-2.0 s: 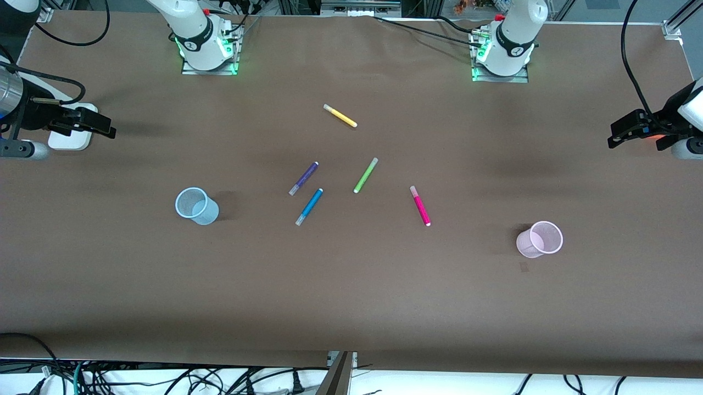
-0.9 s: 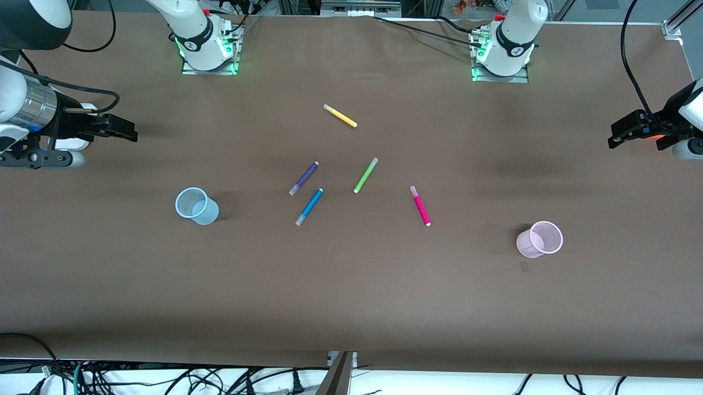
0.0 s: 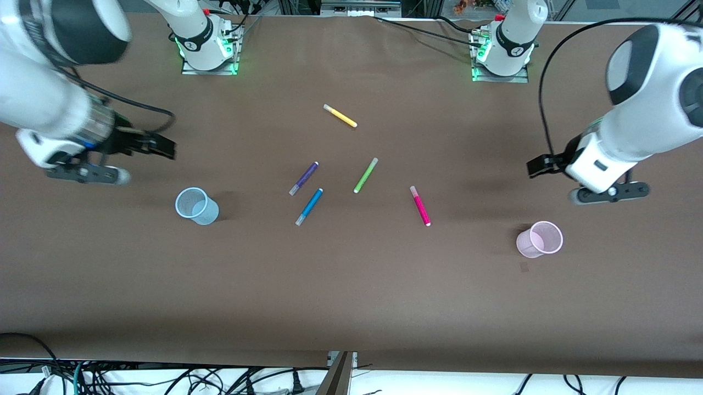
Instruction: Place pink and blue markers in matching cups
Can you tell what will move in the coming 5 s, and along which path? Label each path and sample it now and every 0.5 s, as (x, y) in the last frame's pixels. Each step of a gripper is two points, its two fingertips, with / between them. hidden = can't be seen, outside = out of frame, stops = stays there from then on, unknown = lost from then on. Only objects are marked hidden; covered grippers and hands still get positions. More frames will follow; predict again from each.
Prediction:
blue marker: (310, 206) (310, 206) (310, 206) (310, 206) (310, 206) (310, 206) (310, 206) (302, 206) (267, 206) (232, 205) (207, 203)
pink marker: (421, 206) (421, 206) (421, 206) (421, 206) (421, 206) (420, 206) (425, 206) (435, 206) hidden hidden hidden
robot's left gripper: (531, 174)/(569, 169) (482, 187)/(517, 181) (420, 193)/(450, 188) (405, 194)/(434, 191) (400, 192)/(428, 188) (405, 191)/(420, 189) (411, 190)/(416, 190) (448, 182)/(453, 181) (504, 175)/(510, 176) (563, 180)/(569, 182) (583, 202)/(589, 206)
robot's right gripper: (134, 153)/(173, 157) (209, 182)/(243, 192) (261, 194)/(289, 206) (286, 204)/(311, 216) (288, 205)/(313, 218) (297, 199)/(321, 211) (303, 202)/(319, 208) (308, 205)/(314, 207) (292, 211)/(299, 214) (234, 203)/(241, 206) (201, 200)/(207, 204)

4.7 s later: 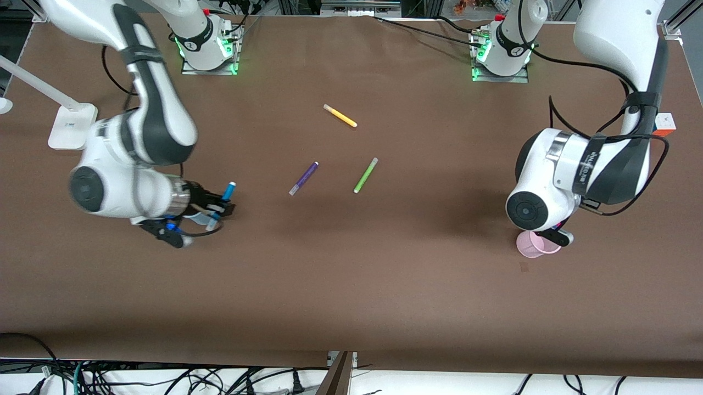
blue marker: (221, 205) (201, 203) (187, 199) (187, 195) (191, 198) (199, 204) stops
robot's left gripper: (576, 186)/(583, 189) (580, 208)/(585, 212) (570, 211)/(581, 220) (555, 207)/(583, 228) (547, 195)/(584, 211) (545, 191)/(589, 199) (576, 182)/(621, 184) (577, 145)/(621, 146) (572, 149)/(617, 149) stops
robot's right gripper: (220, 200)/(227, 204) (194, 198)/(200, 203) (189, 192)/(193, 197) (189, 188)/(192, 193) (189, 187)/(191, 192) (182, 182)/(187, 200) (140, 168)/(157, 183) (87, 139)/(122, 151) (87, 137)/(128, 146) (91, 135)/(132, 144) (92, 120)/(134, 125)

